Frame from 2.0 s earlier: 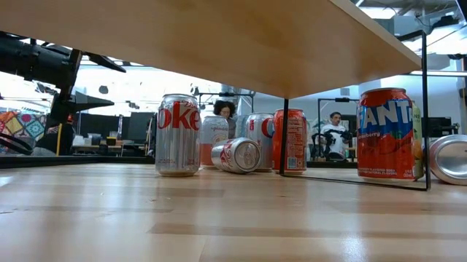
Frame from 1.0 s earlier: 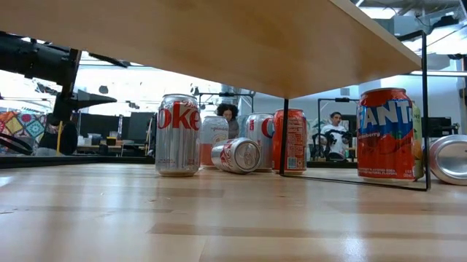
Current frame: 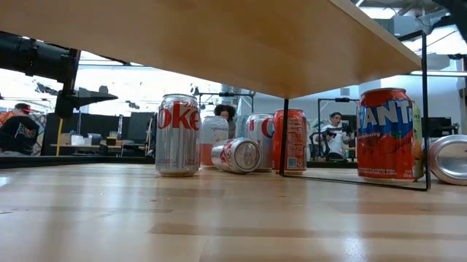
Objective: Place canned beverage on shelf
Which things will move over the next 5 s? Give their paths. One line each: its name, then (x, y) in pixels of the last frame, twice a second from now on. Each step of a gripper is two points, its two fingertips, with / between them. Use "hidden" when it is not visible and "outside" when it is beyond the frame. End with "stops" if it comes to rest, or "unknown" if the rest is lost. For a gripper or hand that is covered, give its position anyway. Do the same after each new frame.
white and pink Spindrift can: (215, 143) (215, 143) (215, 143) (215, 143) (214, 143) (213, 143) (213, 143) (213, 143) (214, 143) (215, 142) (218, 127)
left gripper: (128, 63)/(118, 98) (125, 67)/(114, 100) (122, 71)/(110, 102) (120, 74)/(106, 104) stops
right gripper: outside outside outside (213, 117)/(219, 122) (209, 119)/(216, 123) (207, 119)/(214, 122) (207, 113)/(214, 115) (207, 117)/(213, 118) (208, 126)/(213, 128) (209, 134)/(212, 135) (213, 115)/(217, 116)

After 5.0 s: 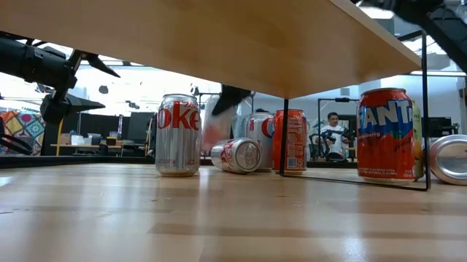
left gripper: (120, 78)/(105, 106) (121, 77)/(106, 106) (125, 73)/(114, 104) (127, 69)/(117, 103) (129, 65)/(120, 101) stops

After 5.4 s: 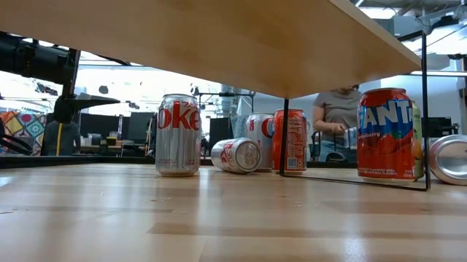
left gripper: (130, 64)/(120, 101) (130, 64)/(120, 101) (130, 64)/(120, 101) (130, 64)/(120, 101) (129, 65)/(120, 102) (127, 70)/(116, 104) stops
right gripper: outside outside outside outside outside (175, 94)/(187, 95) (172, 106)/(185, 107) (173, 109)/(186, 110) (176, 116)/(188, 117) (182, 124)/(191, 125) (185, 125)/(193, 126)

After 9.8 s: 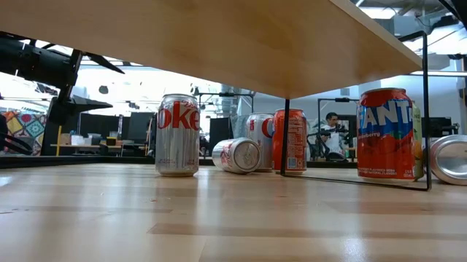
right gripper: outside outside outside outside outside outside outside outside (262, 102)/(256, 106) (260, 111)/(251, 116) (265, 135)/(253, 132)

